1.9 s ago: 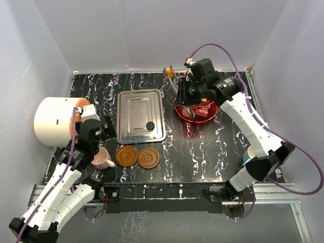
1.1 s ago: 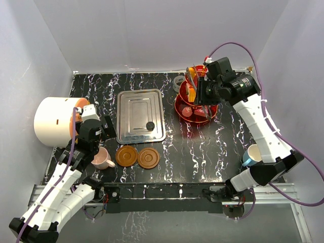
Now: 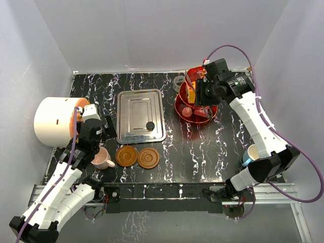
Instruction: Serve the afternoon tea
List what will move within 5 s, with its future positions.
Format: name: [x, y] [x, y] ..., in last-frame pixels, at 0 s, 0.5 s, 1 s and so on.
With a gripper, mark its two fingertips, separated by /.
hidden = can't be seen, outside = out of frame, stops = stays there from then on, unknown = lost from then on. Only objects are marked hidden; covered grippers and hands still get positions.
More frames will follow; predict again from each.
metal tongs: [199, 95] [190, 107] [180, 119] [169, 131] [165, 134] [162, 135] [162, 135] [162, 134] [181, 111] [203, 94] [216, 95]
round black cookie: [150, 126] [150, 126] [150, 126] [150, 126] [150, 126] [150, 126] [151, 125] [150, 125] [171, 96] [194, 72] [211, 75]
robot's right gripper: [196, 104]/[204, 104] [188, 104]/[195, 104] [179, 129]/[185, 128] [170, 144]/[176, 141] [166, 146]/[172, 143] [163, 148]/[170, 145] [163, 146]/[170, 144] [163, 146]/[168, 144] [167, 119]/[173, 118] [203, 107]/[209, 107] [211, 108]/[218, 109]

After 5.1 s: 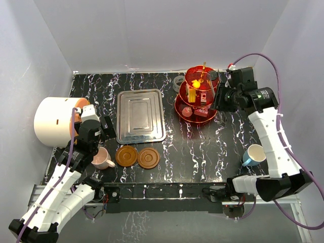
metal tongs: [218, 95] [217, 94] [194, 103] [167, 114] [145, 123] [143, 123] [144, 123] [145, 123] stops
round wooden coaster: [148, 158] [148, 158] [148, 158] [148, 158] [148, 158] [148, 158] [148, 158] [153, 157] [174, 154] [191, 150] hidden
robot's left gripper: [92, 130]/[112, 126] [92, 130]/[112, 126] [92, 130]/[112, 126] [90, 130]/[109, 125] [88, 129]/[108, 124] [88, 130]/[107, 124] [88, 130]/[108, 124] [89, 130]/[108, 124] [89, 130]/[108, 124] [89, 130]/[109, 125] [83, 131]/[103, 124]
robot's right gripper: [211, 107]/[217, 108] [210, 104]/[219, 105] [204, 96]/[211, 97] [150, 127]/[157, 125] [143, 132]/[150, 131] [146, 130]/[158, 127] [151, 151]/[162, 147] [151, 158]/[163, 155] [181, 151]/[193, 151] [190, 141]/[201, 142] [136, 161]/[147, 157]

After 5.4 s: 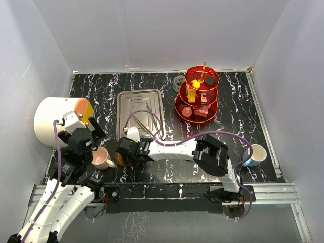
round wooden coaster: [127, 156] [138, 159] [160, 162] [164, 159] [162, 158] stops
pink mug: [102, 158] [102, 158] [102, 158] [102, 158] [102, 158] [102, 158] [102, 158] [102, 158] [110, 157] [146, 149] [156, 149]
robot's right gripper: [127, 159]/[139, 156] [135, 157]/[147, 154] [169, 158]/[181, 157] [161, 153]/[172, 152] [158, 148]/[172, 146] [126, 170]/[134, 158] [108, 173]/[115, 161] [104, 165]/[109, 159] [117, 164]/[118, 161] [153, 157]/[155, 155] [166, 158]/[169, 156]

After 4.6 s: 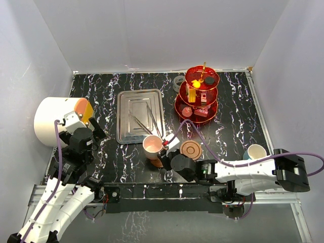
pink mug: [153, 147] [157, 150] [161, 153] stops
robot's left gripper: [79, 134]/[98, 125] [79, 134]/[98, 125] [79, 134]/[99, 125] [80, 134]/[99, 125] [80, 133]/[100, 125] [84, 132]/[104, 125] [91, 130]/[111, 125] [93, 130]/[113, 125] [96, 131]/[115, 126] stops
robot's right gripper: [158, 155]/[161, 153] [167, 158]/[169, 157] [165, 160]/[168, 158] [161, 161]/[173, 153] [180, 126]/[199, 127] [209, 126]/[227, 132] [221, 118]/[238, 127] [243, 123]/[257, 135] [249, 134]/[262, 147] [247, 142]/[261, 155] [249, 140]/[262, 153]

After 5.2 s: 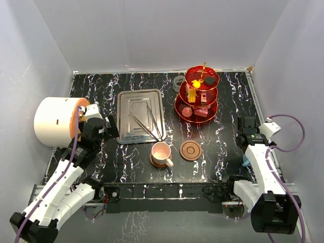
robot's right gripper: [248, 141]/[262, 155] [248, 142]/[262, 155] [252, 133]/[265, 147] [255, 124]/[267, 139] [259, 113]/[271, 130] [256, 124]/[269, 140] [256, 127]/[269, 143] [251, 136]/[264, 150] [247, 144]/[261, 157] [246, 148]/[260, 160] [247, 145]/[260, 158]

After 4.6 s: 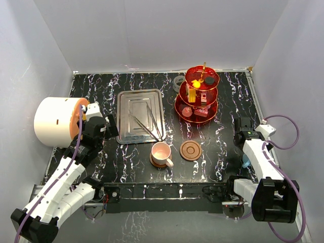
robot's right gripper: [246, 147]/[260, 159] [247, 145]/[260, 157] [251, 131]/[264, 145] [255, 119]/[267, 134] [241, 97]/[255, 111] [235, 116]/[250, 128] [196, 115]/[214, 120] [197, 106]/[216, 112] [236, 111]/[252, 123] [257, 127]/[269, 143] [252, 135]/[265, 149]

